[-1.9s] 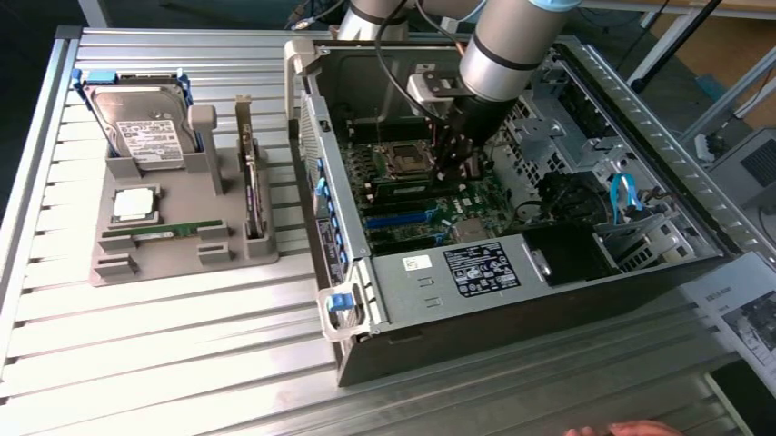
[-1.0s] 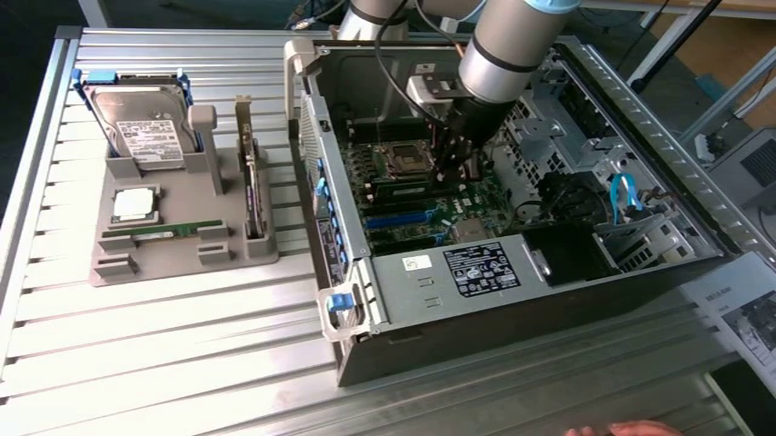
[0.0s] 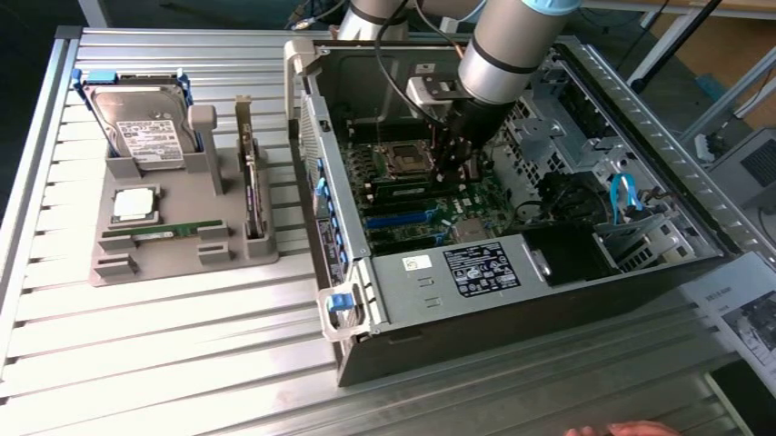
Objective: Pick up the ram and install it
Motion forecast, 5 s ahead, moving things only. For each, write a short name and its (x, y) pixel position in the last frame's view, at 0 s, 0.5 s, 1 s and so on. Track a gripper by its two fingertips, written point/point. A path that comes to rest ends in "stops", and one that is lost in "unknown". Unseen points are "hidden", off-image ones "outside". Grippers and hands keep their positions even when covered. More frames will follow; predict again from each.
gripper: (422, 196)/(422, 198) (422, 196)/(422, 198) (421, 192)/(424, 202) (421, 192)/(424, 202) (421, 192)/(424, 201) (422, 189)/(425, 199) (423, 184)/(427, 194) (425, 179)/(429, 189) (427, 174)/(431, 184) (429, 169)/(433, 178) (432, 162)/(435, 172)

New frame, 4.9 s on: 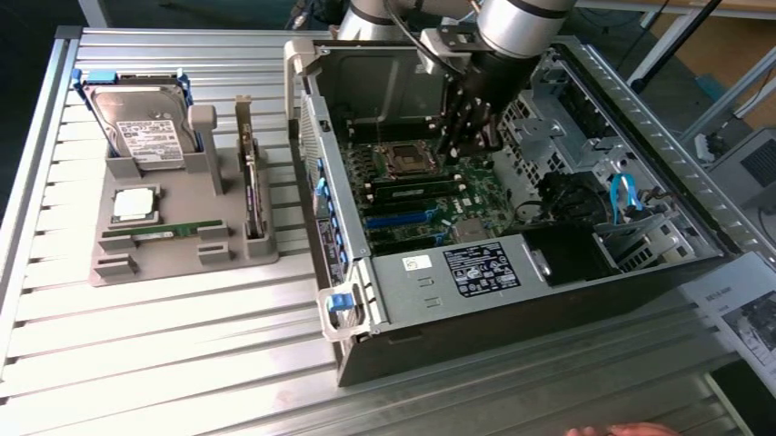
gripper: (431, 163)/(435, 173) (433, 157)/(437, 167) (435, 152)/(439, 162) (437, 147)/(441, 158) (439, 143)/(443, 153) (440, 139)/(444, 149) (442, 135)/(446, 145) (443, 131)/(448, 141) stops

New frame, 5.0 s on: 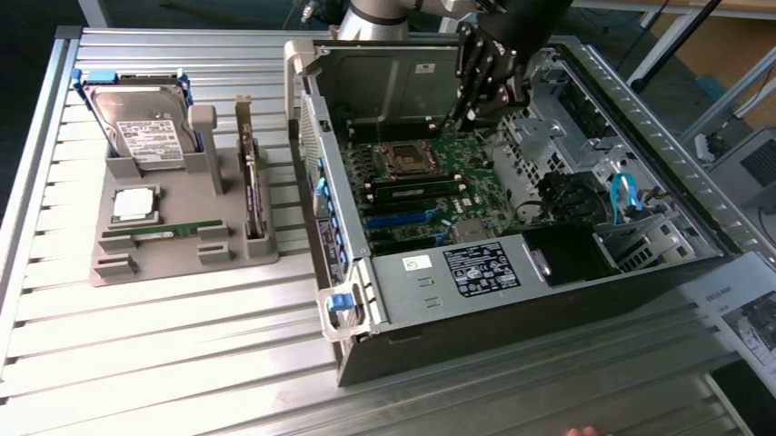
gripper: (444, 129)/(448, 139) (444, 129)/(448, 139) (444, 129)/(448, 139) (446, 133)/(447, 134) (446, 134)/(447, 134) (451, 133)/(451, 133) (457, 133)/(457, 133) (463, 132)/(463, 133) stops

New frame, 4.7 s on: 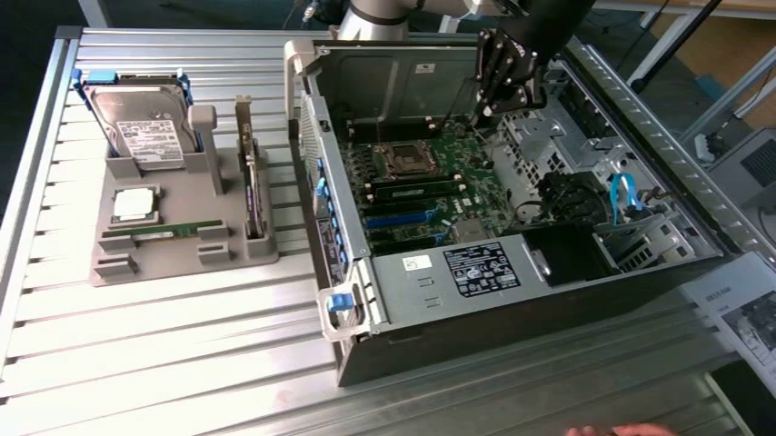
gripper: (465, 133)/(465, 133) (465, 136)/(465, 136) (465, 138)/(465, 139) (464, 141)/(464, 141) (464, 143)/(464, 144) (463, 146)/(463, 146) (462, 148)/(462, 149) (462, 151)/(462, 151) (461, 154)/(461, 154) stops

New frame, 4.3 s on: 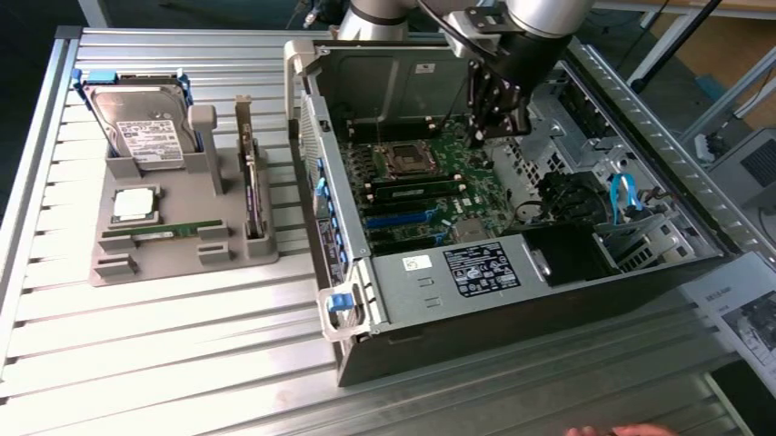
gripper: (460, 156)/(460, 156) (459, 159)/(459, 159) (458, 161)/(458, 161) (457, 163)/(457, 164) (455, 166)/(455, 166) (454, 169)/(454, 169) (453, 172)/(453, 172) (451, 175)/(451, 176) (450, 179)/(450, 179) stops

